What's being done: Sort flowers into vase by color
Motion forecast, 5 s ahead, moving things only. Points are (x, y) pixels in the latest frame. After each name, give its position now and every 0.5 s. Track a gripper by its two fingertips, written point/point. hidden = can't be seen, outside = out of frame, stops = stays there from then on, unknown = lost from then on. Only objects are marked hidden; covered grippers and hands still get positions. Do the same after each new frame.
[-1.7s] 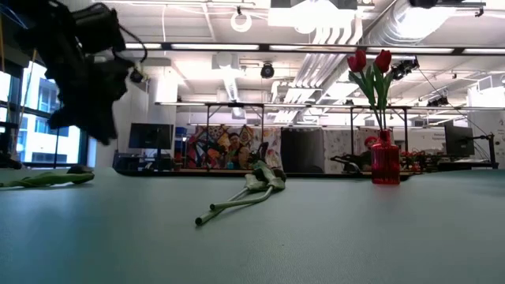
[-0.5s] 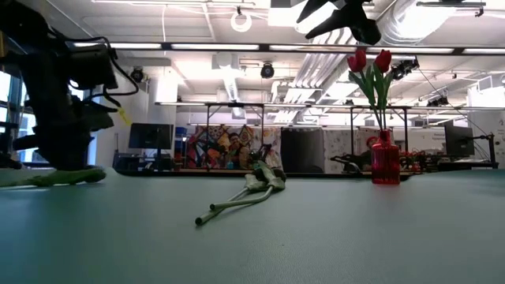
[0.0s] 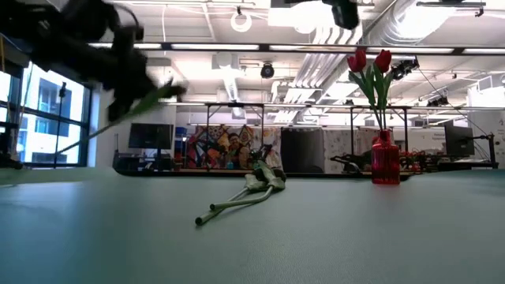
dark tulip with green stem: (133, 112) (164, 70) (196, 28) (221, 33) (227, 33) hidden hidden hidden hidden hidden hidden
robot's left gripper: (167, 107)/(167, 107) outside outside outside outside (243, 14)/outside (242, 20)/(241, 4) (242, 24)/(242, 8) (241, 29)/(242, 14) stops
robot's right gripper: outside/(287, 5) outside outside/(224, 11) outside/(222, 6) outside outside outside outside outside outside outside

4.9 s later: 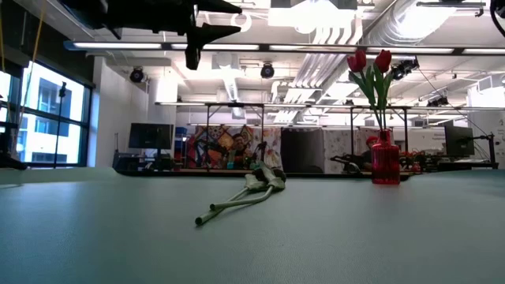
dark tulip with green stem: (264, 185) (264, 185) (264, 185) (264, 185) (264, 185) (264, 185) (264, 185) (264, 185) (264, 185) (264, 186) (291, 176)
robot's left gripper: (241, 28)/(242, 13) (241, 31)/(242, 16) (205, 98)/(211, 87) (197, 99)/(202, 88) (177, 78)/(181, 68) (164, 53)/(166, 42) (143, 65)/(143, 55) (131, 83)/(132, 72) (131, 98)/(132, 87) (133, 103)/(135, 92) (134, 104)/(136, 94)
robot's right gripper: outside outside outside (442, 15)/(450, 27) outside/(398, 6) (333, 47)/(341, 56) (294, 119)/(306, 126) (272, 149)/(284, 156) (271, 161)/(284, 168) (272, 181)/(284, 187) (278, 178)/(279, 179)

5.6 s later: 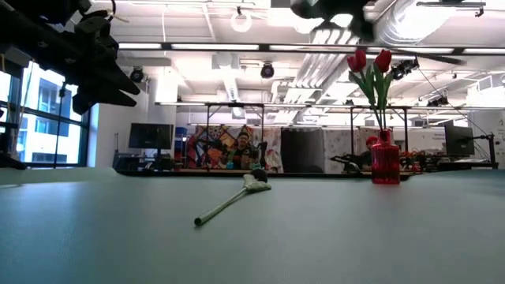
dark tulip with green stem: (387, 47) (472, 24) hidden hidden hidden hidden hidden hidden hidden hidden hidden
robot's left gripper: (135, 104)/(138, 94) (159, 78)/(161, 67) (174, 83)/(177, 72) (184, 82)/(187, 71) (185, 83)/(188, 72) (185, 83)/(188, 74) (185, 85)/(188, 76) (185, 86)/(189, 77) (187, 80)/(191, 72) stops
robot's right gripper: (307, 25)/(307, 25) outside outside outside outside outside outside outside outside outside outside

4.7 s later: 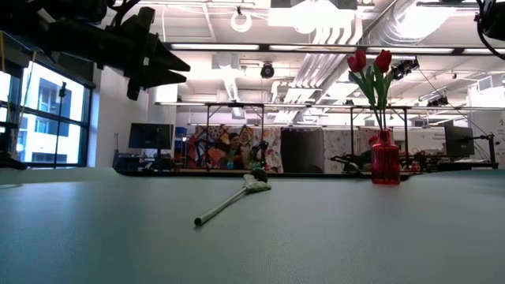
dark tulip with green stem: (241, 194) (241, 194) (241, 194) (241, 194) (241, 194) (241, 194) (241, 194) (241, 194) (241, 194) (281, 165) hidden
robot's left gripper: (187, 79)/(191, 71) (187, 79)/(190, 69) (186, 78)/(188, 68) (186, 76)/(188, 65) (182, 90)/(186, 80) (181, 87)/(182, 76) (153, 91)/(151, 79) (136, 98)/(135, 86) (136, 98)/(134, 86) (137, 98)/(135, 87) (142, 104)/(142, 95)
robot's right gripper: outside outside outside outside outside outside (287, 70)/(292, 76) (261, 158)/(269, 163) (254, 182)/(261, 186) (252, 165)/(253, 166) outside

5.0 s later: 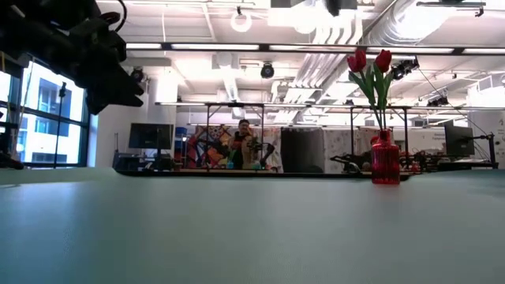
robot's left gripper: (142, 104)/(142, 95) (155, 93)/(158, 83) (172, 84)/(174, 71) (181, 63)/(182, 50) (181, 65)/(183, 54) stops

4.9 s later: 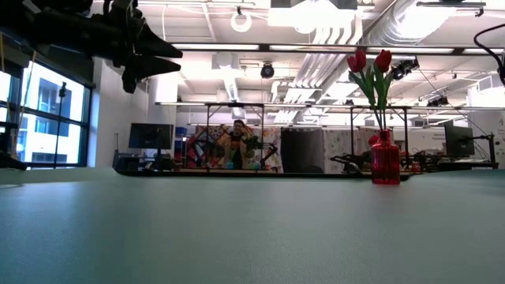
robot's left gripper: (182, 68)/(183, 57) (182, 68)/(184, 58) (182, 66)/(183, 55) (182, 68)/(183, 57) (182, 68)/(184, 59) (183, 70)/(184, 60) (179, 32)/(179, 25) (172, 16)/(172, 14) (154, 16)/(154, 16) (148, 20)/(148, 20) (147, 31)/(147, 31)

